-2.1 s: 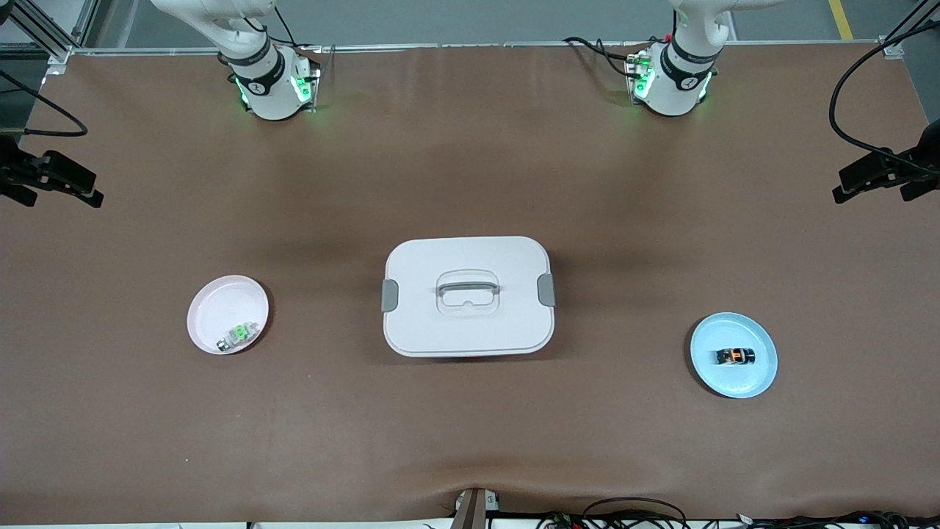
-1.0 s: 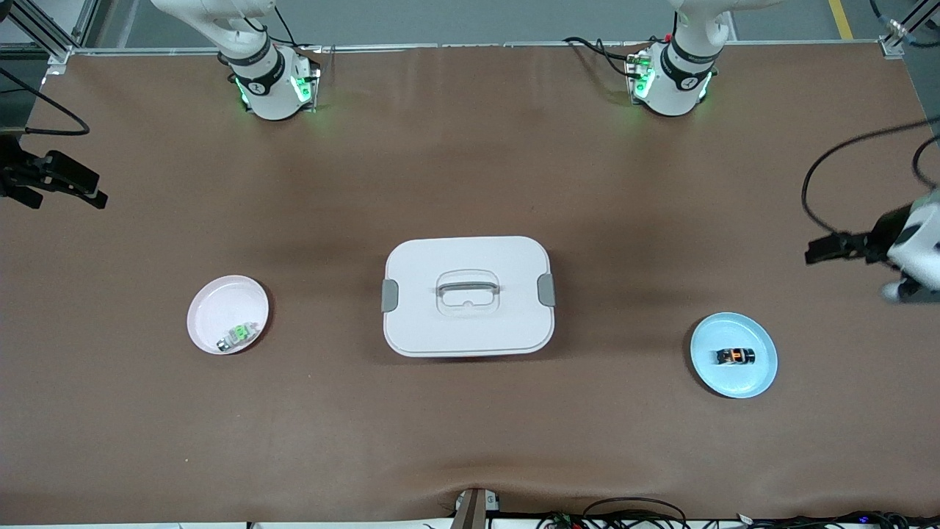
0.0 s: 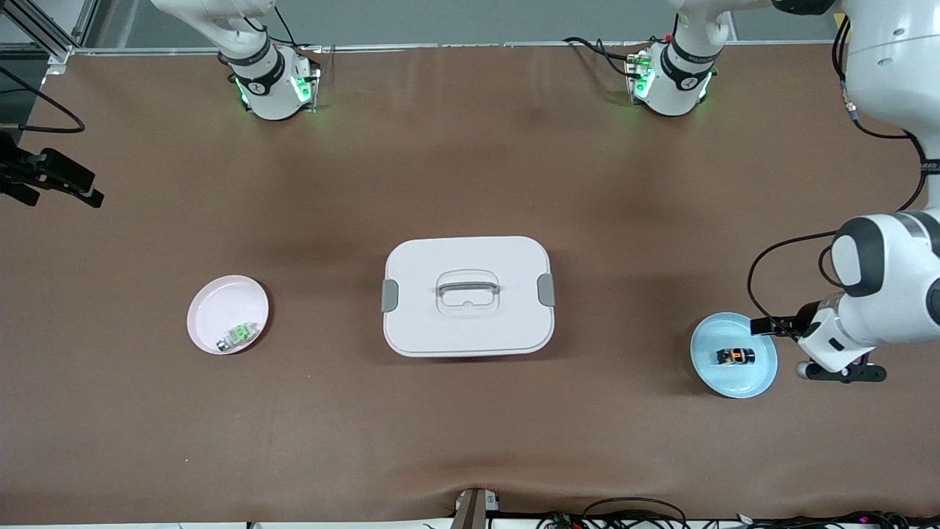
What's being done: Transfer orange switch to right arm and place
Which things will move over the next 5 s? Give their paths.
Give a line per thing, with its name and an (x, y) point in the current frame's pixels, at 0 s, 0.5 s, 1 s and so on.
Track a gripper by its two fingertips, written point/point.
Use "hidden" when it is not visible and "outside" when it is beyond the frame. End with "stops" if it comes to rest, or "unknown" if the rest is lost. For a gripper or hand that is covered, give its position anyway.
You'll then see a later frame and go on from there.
orange and black switch: (736, 356) (736, 356) (736, 356) (736, 356) (736, 356) (736, 356) (736, 356) hidden (822, 297) (747, 279) (671, 257)
robot's left gripper: (755, 331)/(800, 332) (740, 346)/(782, 346) (725, 357)/(766, 355) (721, 360)/(761, 358) (720, 362)/(759, 361) (715, 361)/(753, 359) (718, 362)/(746, 359) (757, 350)/(785, 343) (805, 313)/(821, 294) (757, 296)/(755, 261) (660, 279)/(660, 239)
robot's right gripper: (39, 200)/(98, 202) (34, 200)/(93, 203) (32, 200)/(91, 203) (31, 201)/(90, 204) (31, 202)/(90, 205) (31, 202)/(90, 205) (31, 202)/(90, 205) (29, 202)/(89, 206) (33, 212)/(92, 215) (39, 230)/(95, 234) (55, 239)/(109, 242)

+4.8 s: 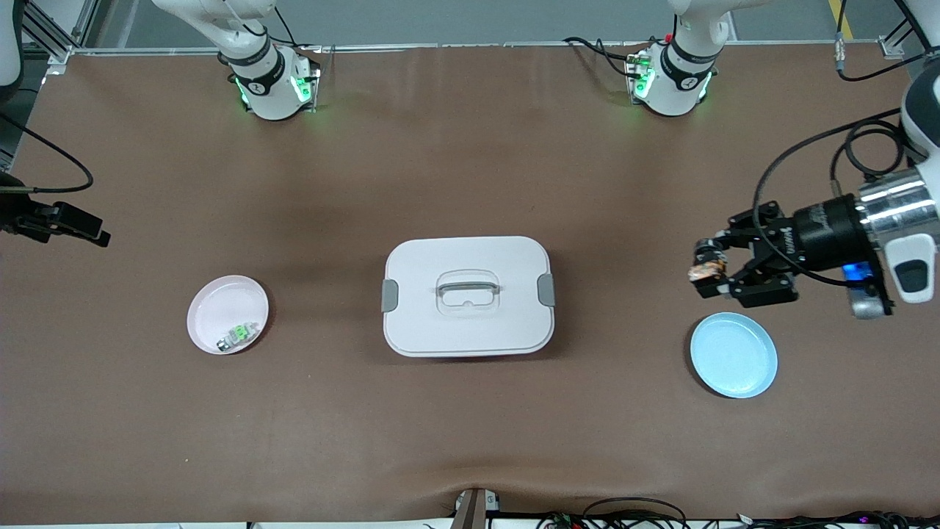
orange and black switch: (708, 269) (632, 244) (553, 236) (496, 237) (479, 236) (474, 237) (470, 239) (466, 239) (463, 238) (461, 237) (456, 238)
robot's left gripper: (700, 290)/(699, 253) (620, 263)/(619, 219) (547, 251)/(547, 208) (490, 252)/(491, 212) (475, 251)/(476, 212) (470, 250)/(472, 211) (464, 248)/(466, 209) (465, 250)/(467, 211) (463, 248)/(465, 209) (463, 248)/(465, 209) (467, 255)/(470, 205)
robot's right gripper: (50, 237)/(105, 241) (79, 241)/(129, 238) (177, 236)/(207, 223) (302, 215)/(338, 204) (368, 226)/(407, 218) (410, 231)/(449, 228) (440, 235)/(479, 233) (446, 240)/(485, 239) (468, 240)/(486, 239) stops

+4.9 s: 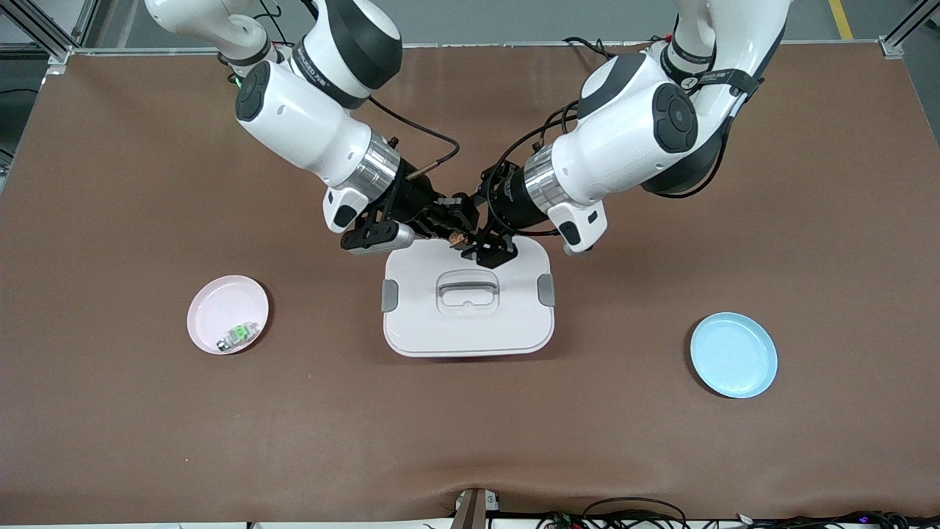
orange and black switch: (458, 237) (444, 246) (347, 275) (257, 299) (214, 309) (204, 307) (211, 303) (218, 299) (225, 297) stops
robot's left gripper: (466, 253)/(468, 206) (475, 263)/(478, 212) (523, 287)/(526, 238) (604, 296)/(615, 248) (700, 299)/(720, 256) (791, 288)/(825, 255) (879, 259)/(924, 244) (877, 264)/(931, 257) (806, 260)/(865, 260) (841, 217)/(900, 215) (848, 221)/(908, 218)
robot's right gripper: (464, 243)/(484, 240) (447, 253)/(467, 246) (345, 286)/(363, 270) (246, 314)/(259, 294) (202, 326)/(213, 306) (200, 321)/(210, 304) (206, 316)/(216, 299) (216, 311)/(226, 295) (225, 309)/(234, 293) (225, 312)/(239, 289) (214, 316)/(233, 280)

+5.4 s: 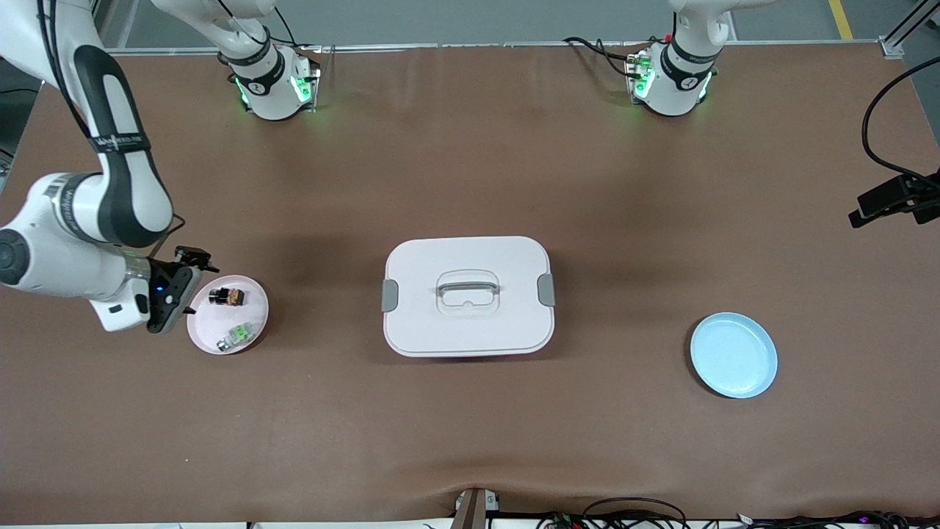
robot's right gripper: (190, 309)/(212, 271) (152, 314)/(182, 275) (94, 299)/(143, 272) (49, 283)/(113, 275) (12, 252)/(74, 248) (3, 231)/(62, 228) (22, 231)/(86, 224) (43, 220)/(107, 212) (48, 215)/(111, 208) (33, 212)/(96, 208) (28, 202)/(88, 201)

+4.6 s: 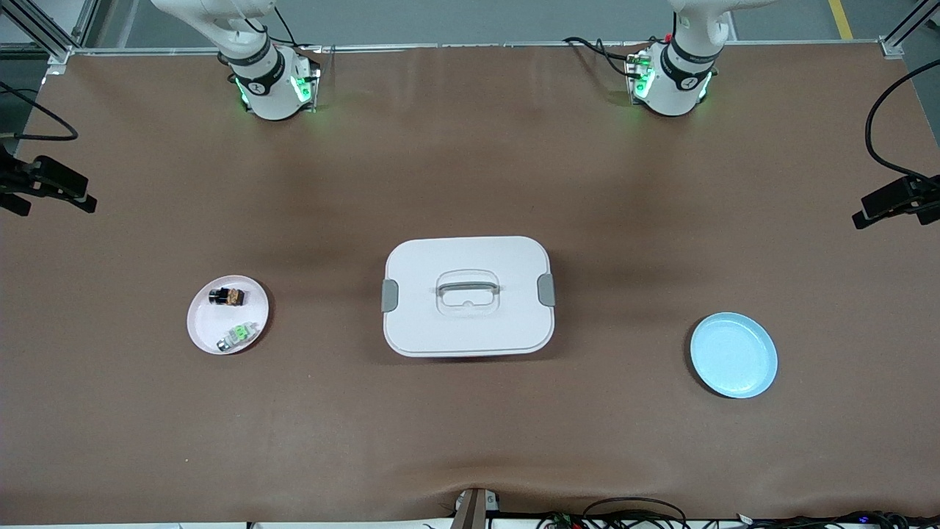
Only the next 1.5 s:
robot's left gripper: (858, 224)/(918, 219) (858, 224)/(918, 219) (854, 224)/(914, 220) (839, 218)/(901, 218)
robot's right gripper: (31, 210)/(92, 207) (26, 202)/(87, 201) (12, 198)/(75, 197) (18, 187)/(80, 186)

